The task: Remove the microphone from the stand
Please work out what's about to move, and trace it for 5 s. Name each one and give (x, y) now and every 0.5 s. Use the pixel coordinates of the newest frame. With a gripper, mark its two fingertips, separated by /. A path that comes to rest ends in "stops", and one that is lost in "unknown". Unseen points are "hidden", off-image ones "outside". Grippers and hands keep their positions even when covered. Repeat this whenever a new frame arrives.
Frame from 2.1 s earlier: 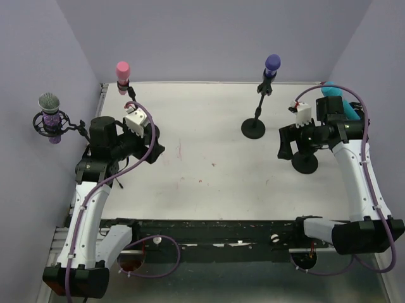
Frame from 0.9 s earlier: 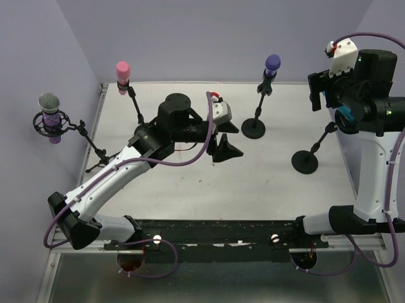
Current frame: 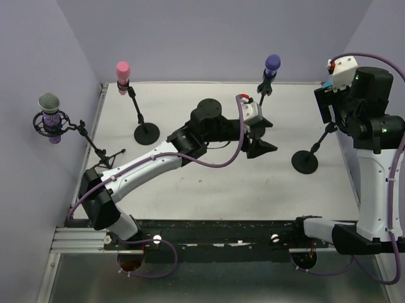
turquoise microphone: (342, 104) hidden hidden hidden hidden (315, 69) (283, 87) (250, 101) (239, 106) (236, 108) (232, 113)
robot's left gripper: (272, 126)/(277, 147) (305, 132)/(310, 151) (324, 126)/(331, 143) (330, 124)/(338, 142) (330, 124)/(338, 142) (303, 118)/(312, 139) (234, 109)/(242, 134) (234, 120)/(241, 143) (233, 115)/(242, 136) (233, 108)/(242, 125) (237, 116)/(240, 122)
robot's right gripper: (330, 107)/(361, 97) (336, 109)/(362, 95) (336, 108)/(358, 96) (343, 100)/(350, 97) (358, 80)/(370, 76) (333, 65)/(344, 60) (272, 97)/(275, 92) (243, 105)/(243, 98) (238, 106)/(238, 99) (234, 108)/(234, 102) (232, 119)/(234, 101)

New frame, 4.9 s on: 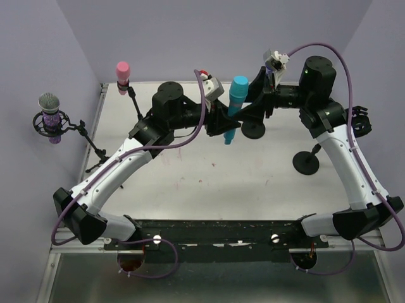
turquoise microphone: (235, 109) (206, 137) (163, 190) (153, 190) stops
black round-base stand with shock mount: (331, 140) (331, 140) (331, 140) (331, 140) (331, 140) (331, 140) (331, 140) (331, 140) (326, 141) (301, 142) (275, 146)
robot's left gripper: (238, 116)/(240, 122) (206, 143)/(210, 147) (161, 190)/(161, 196) (147, 199)/(145, 206) (149, 191)/(145, 203) (156, 185)/(152, 201) (177, 185)/(173, 201) (189, 180)/(186, 196) (194, 176)/(192, 193) (202, 172)/(201, 188) (221, 164)/(224, 183)
robot's right gripper: (232, 116)/(233, 100) (243, 138)/(251, 119) (245, 141)/(255, 123) (244, 141)/(254, 123) (251, 132)/(265, 115) (303, 105)/(330, 98) (336, 115)/(362, 110) (334, 125)/(352, 121) (332, 124)/(343, 121) (319, 126)/(319, 126) (294, 123)/(294, 123)

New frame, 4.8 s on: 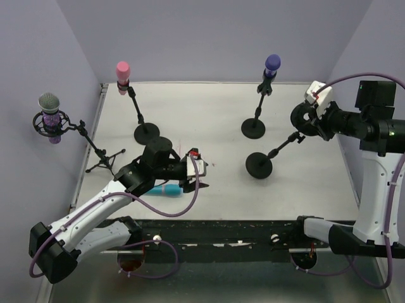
black round-base stand with shock mount: (285, 141) (264, 150) (252, 153) (249, 151) (240, 145) (232, 150) (231, 152) (229, 154) (227, 156) (225, 159) (230, 157)
robot's left gripper: (209, 167)/(210, 186) (231, 159)/(235, 177) (248, 158)/(252, 174) (250, 161)/(253, 172) (239, 158)/(241, 163) (229, 160)/(231, 164) (230, 163)/(230, 167) (228, 167)/(228, 171) (224, 168)/(225, 172) (222, 173)/(222, 177) (229, 169)/(230, 174)
robot's right gripper: (305, 123)/(305, 123) (283, 133)/(283, 133) (268, 133)/(268, 133) (267, 134)/(267, 134) (260, 127)/(260, 127) (241, 139)/(247, 120) (240, 149)/(238, 125) (236, 156)/(229, 136) (236, 156)/(229, 137) (233, 147)/(230, 140) (236, 149)/(233, 142)

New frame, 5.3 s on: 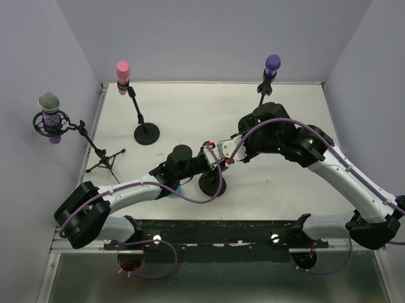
black round-base stand with shock mount: (232, 155) (231, 154) (228, 151) (222, 147) (215, 142) (213, 141) (212, 140) (212, 140) (213, 139) (216, 136) (217, 136)
robot's left gripper: (221, 153)/(227, 166) (222, 158)/(224, 167) (224, 155)/(224, 155) (209, 143)/(216, 156) (217, 147)/(220, 160) (208, 151)/(213, 164) (211, 151)/(212, 155) (212, 151)/(213, 156) (214, 149)/(217, 153) (204, 144)/(216, 157) (198, 138)/(209, 155)
robot's right gripper: (239, 143)/(237, 136) (239, 144)/(238, 137) (239, 143)/(239, 136) (237, 140)/(237, 140) (235, 140)/(235, 140) (228, 143)/(228, 131) (215, 137)/(215, 124) (216, 136)/(215, 121) (217, 124)/(217, 123) (216, 123)/(216, 121) (214, 128)/(221, 109)

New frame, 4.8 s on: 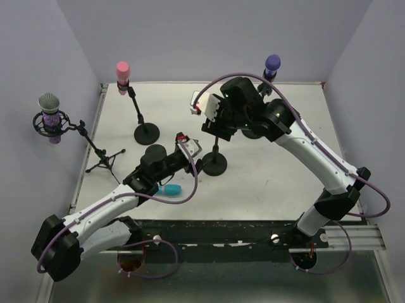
robot's left gripper: (199, 142)/(211, 158) (195, 114)/(209, 129) (198, 103)/(212, 107) (205, 112)/(212, 113) (206, 126)/(214, 127) (214, 128)/(220, 130) (215, 125)/(221, 127) (211, 127)/(219, 131) (199, 122)/(208, 129) (205, 89)/(214, 96) (211, 95)/(220, 100)
robot's right gripper: (213, 132)/(218, 114) (233, 109)/(245, 94) (231, 121)/(244, 112) (224, 127)/(232, 122) (221, 140)/(227, 137) (221, 136)/(225, 132) (222, 135)/(226, 131) (225, 129)/(234, 123) (228, 122)/(240, 116) (229, 121)/(240, 115) (227, 124)/(232, 120)

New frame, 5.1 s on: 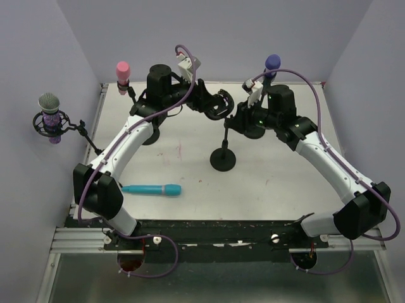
black round-base stand with shock mount: (222, 131) (221, 131) (223, 140) (226, 143) (226, 143) (226, 146) (239, 150) (265, 144) (289, 126) (289, 120) (289, 117)
robot's left gripper: (212, 96)/(220, 102) (216, 100)/(223, 106) (221, 117)/(228, 122) (222, 120)/(229, 126) (222, 120)/(229, 126) (223, 124)/(230, 130) (227, 122)/(237, 132) (220, 115)/(228, 128) (217, 120)/(225, 133) (214, 118)/(224, 132) (245, 79)/(262, 92)
robot's right gripper: (227, 124)/(232, 120) (227, 127)/(232, 123) (233, 152)/(234, 151) (234, 158)/(241, 151) (229, 142)/(237, 134) (230, 145)/(234, 141) (239, 151)/(244, 146) (271, 146)/(278, 143) (292, 120)/(298, 119) (293, 105)/(309, 102) (299, 99)/(319, 98)

